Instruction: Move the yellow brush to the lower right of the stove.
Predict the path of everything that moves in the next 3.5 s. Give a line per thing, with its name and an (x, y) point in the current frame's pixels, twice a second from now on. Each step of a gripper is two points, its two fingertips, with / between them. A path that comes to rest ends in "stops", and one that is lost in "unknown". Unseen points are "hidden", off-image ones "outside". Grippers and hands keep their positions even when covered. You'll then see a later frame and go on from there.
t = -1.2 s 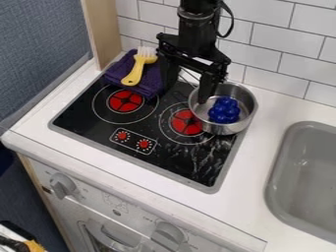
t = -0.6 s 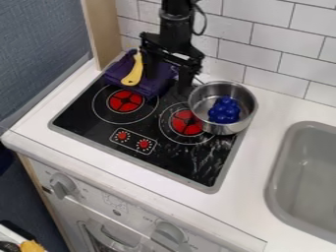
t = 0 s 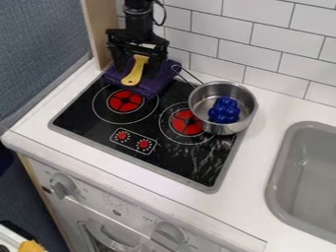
yellow brush: (139, 66) (139, 66) (138, 67) (136, 68) (157, 105) (177, 140) (183, 164) (185, 176)
black robot gripper: (120, 72)/(151, 79) (115, 75)/(145, 80) (125, 77)/(144, 80) (124, 79)/(144, 83) (144, 118)/(167, 124) (162, 154)/(188, 162) (170, 161)/(198, 172) (167, 160)/(206, 177)

